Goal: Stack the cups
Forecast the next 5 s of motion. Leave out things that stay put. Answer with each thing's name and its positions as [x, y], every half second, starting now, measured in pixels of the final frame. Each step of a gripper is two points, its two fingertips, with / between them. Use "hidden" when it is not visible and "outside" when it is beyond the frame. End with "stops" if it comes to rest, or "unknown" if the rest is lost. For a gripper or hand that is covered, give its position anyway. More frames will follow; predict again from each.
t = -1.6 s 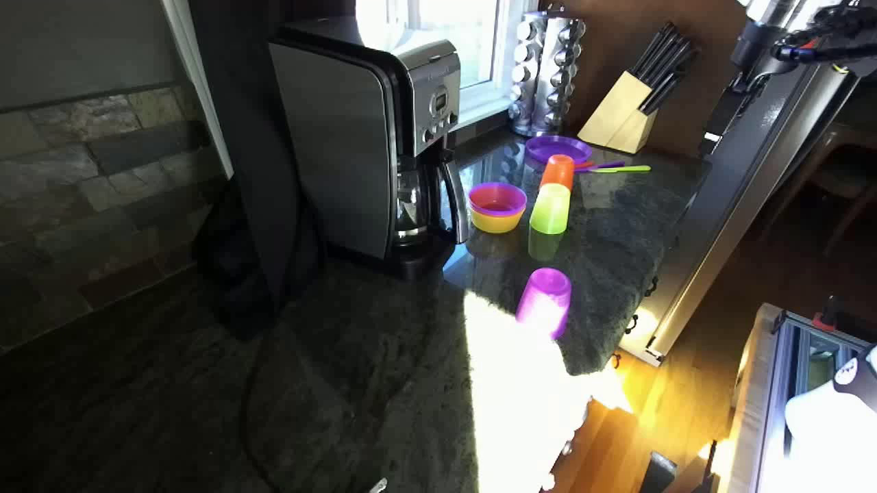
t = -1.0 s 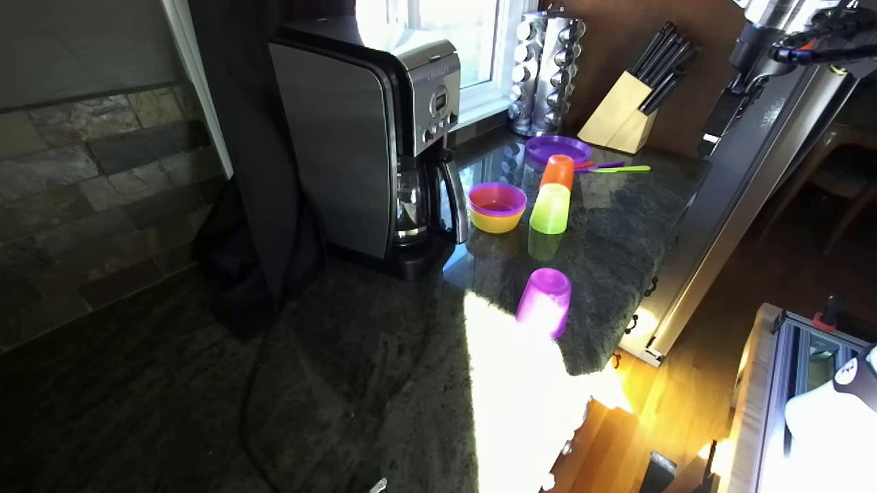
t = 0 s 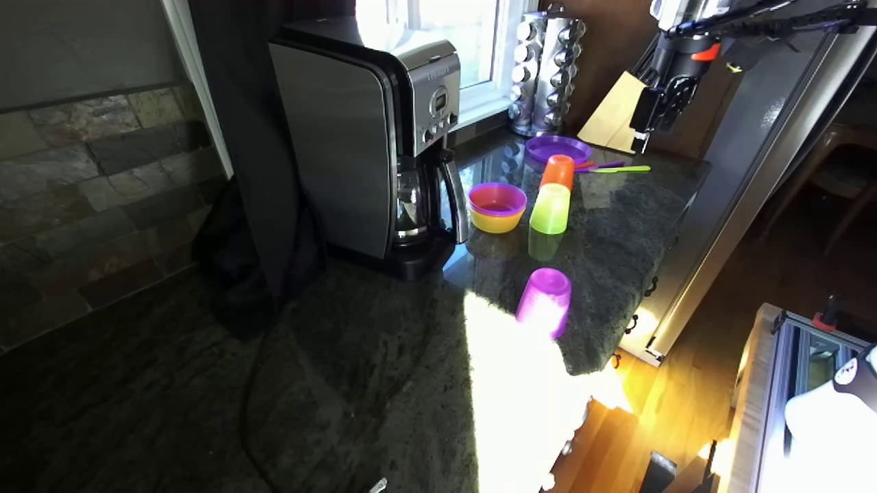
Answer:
lime green plastic cup: [551, 210] [551, 210] [551, 210] [551, 210] [551, 210] [551, 210] [551, 210] [550, 210] [555, 173] [564, 118] [559, 108]
gripper: [664, 132]/[639, 151] [619, 148]/[604, 167] [591, 168]/[585, 184] [584, 174]/[580, 190] [574, 178]/[570, 194] [566, 181]/[562, 196] [557, 187]/[553, 203] [554, 194]/[551, 206] [566, 170]/[563, 181] [580, 92]/[573, 99] [572, 95]/[559, 99]

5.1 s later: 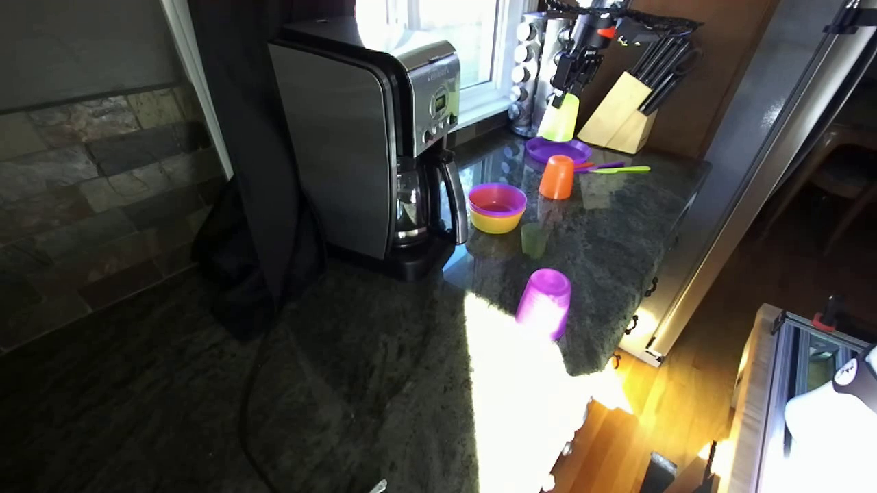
lime green plastic cup: [558, 116] [566, 128] [563, 135] [561, 143] [559, 157] [558, 170] stops
gripper: [571, 103]/[558, 107] [579, 116]/[564, 118] [574, 123]/[559, 125] [572, 131]/[557, 133] [571, 134]/[549, 139] [576, 163]/[558, 172] [587, 212]/[581, 233] [571, 249]/[576, 282] [555, 267]/[564, 297] [546, 261]/[548, 270] [562, 177]/[561, 178]

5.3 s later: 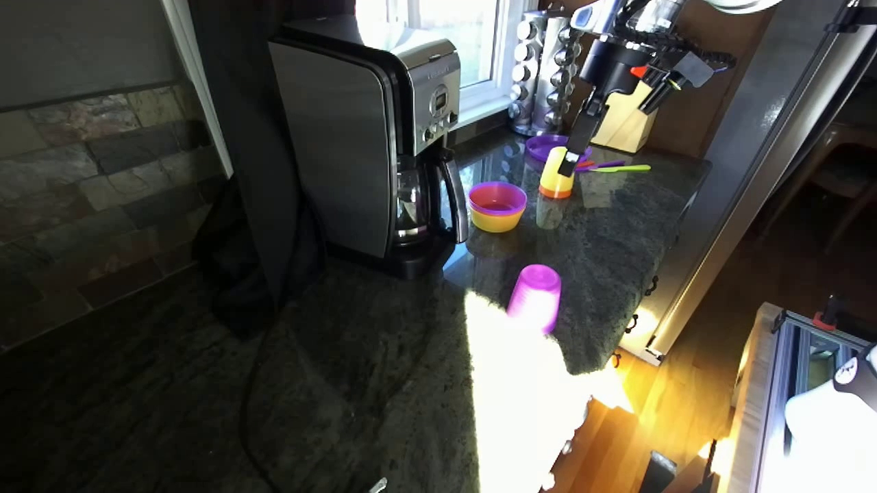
purple plastic cup: [534, 301] [534, 301] [534, 301] [534, 295] [533, 289] [543, 227] [552, 166] [564, 137] [575, 114] [578, 108] [580, 105]
gripper: [567, 171]/[564, 177] [564, 215]/[562, 239] [551, 251]/[546, 285] [546, 271]/[541, 299] [545, 268]/[538, 293] [543, 217]/[531, 235] [569, 151]/[553, 161] [595, 102]/[577, 107] [597, 99]/[579, 103] [597, 99]/[579, 103] [599, 93]/[580, 96]

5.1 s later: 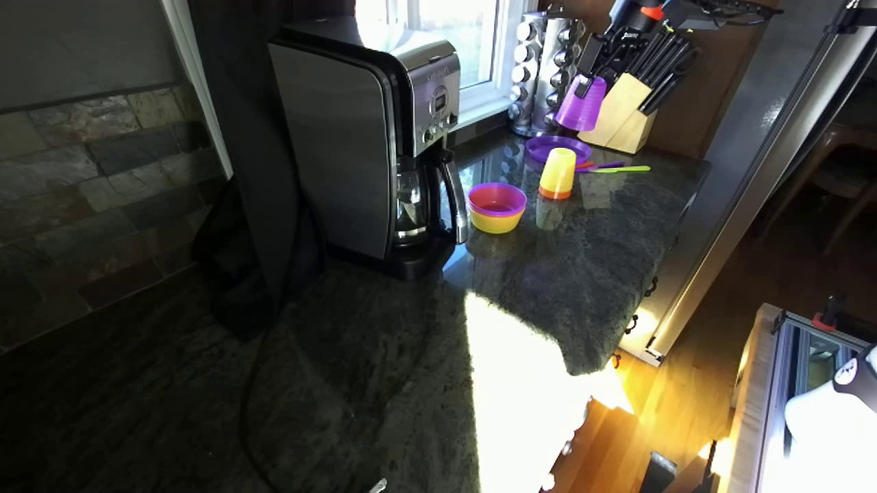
purple plastic cup: [581, 104] [582, 105] [584, 107] [586, 107] [584, 112] [573, 121] [566, 133] [560, 160] stops
gripper: [600, 94]/[580, 97] [599, 100]/[581, 103] [602, 98]/[583, 100] [604, 97]/[586, 99] [601, 105]/[584, 107] [590, 112]/[572, 115] [582, 123]/[565, 127] [586, 124]/[561, 130] [596, 104]/[570, 110] [617, 86]/[590, 91] [638, 73]/[614, 77]

